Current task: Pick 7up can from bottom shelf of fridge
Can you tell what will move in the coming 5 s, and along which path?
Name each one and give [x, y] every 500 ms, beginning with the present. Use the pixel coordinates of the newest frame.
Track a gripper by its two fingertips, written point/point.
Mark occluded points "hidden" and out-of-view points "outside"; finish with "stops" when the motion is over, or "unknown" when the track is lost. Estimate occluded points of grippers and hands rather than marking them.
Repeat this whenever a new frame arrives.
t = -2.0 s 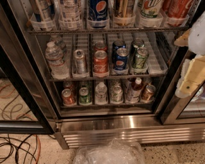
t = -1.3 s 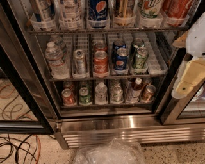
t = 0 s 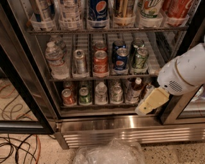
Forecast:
robot gripper: [138, 113]/[155, 73] [123, 117]/[146, 84] [111, 120]/[137, 94] [103, 121]/[131, 101] [102, 118]/[131, 102] [101, 119]/[131, 104] [101, 126]/[132, 111] [101, 124]/[132, 113] [100, 124]/[132, 114] [99, 121]/[130, 114] [98, 119]/[129, 116]

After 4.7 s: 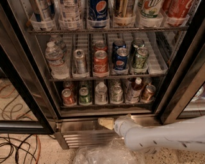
robot gripper: [98, 120]/[129, 115] [97, 119]/[129, 116] [96, 117]/[128, 118] [98, 113]/[131, 115] [100, 111]/[134, 114] [101, 110]/[132, 113] [102, 109]/[124, 113] [105, 107]/[119, 109] [106, 104]/[117, 105] [106, 102]/[117, 103] [106, 101]/[117, 102]

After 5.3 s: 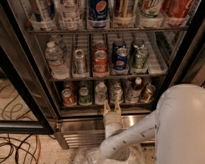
robot gripper: [106, 100]/[117, 101] [106, 98]/[116, 99] [107, 97]/[117, 98] [107, 98]/[118, 98] [107, 99]/[119, 101] [106, 99]/[118, 100] [106, 99]/[117, 100] [108, 97]/[119, 99] [109, 96]/[121, 98] [110, 95]/[122, 97] [110, 94]/[122, 95]

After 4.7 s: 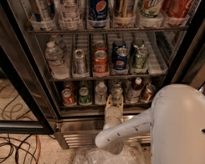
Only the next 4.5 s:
7up can: [117, 92] [116, 92] [116, 91] [116, 93] [116, 93] [116, 93] [119, 92] [122, 90] [125, 91] [129, 93]
silver-green soda can: [116, 84] [116, 83] [116, 83] [116, 84] [116, 85] [116, 85] [116, 85] [116, 86] [117, 88] [117, 92]
robot gripper: [111, 95]/[122, 96] [109, 93]/[123, 94] [109, 92]/[123, 94] [108, 92]/[123, 94] [108, 93]/[123, 94] [109, 93]/[123, 94] [111, 91]/[126, 93] [114, 89]/[129, 91] [116, 91]/[132, 93] [119, 94]/[136, 97]

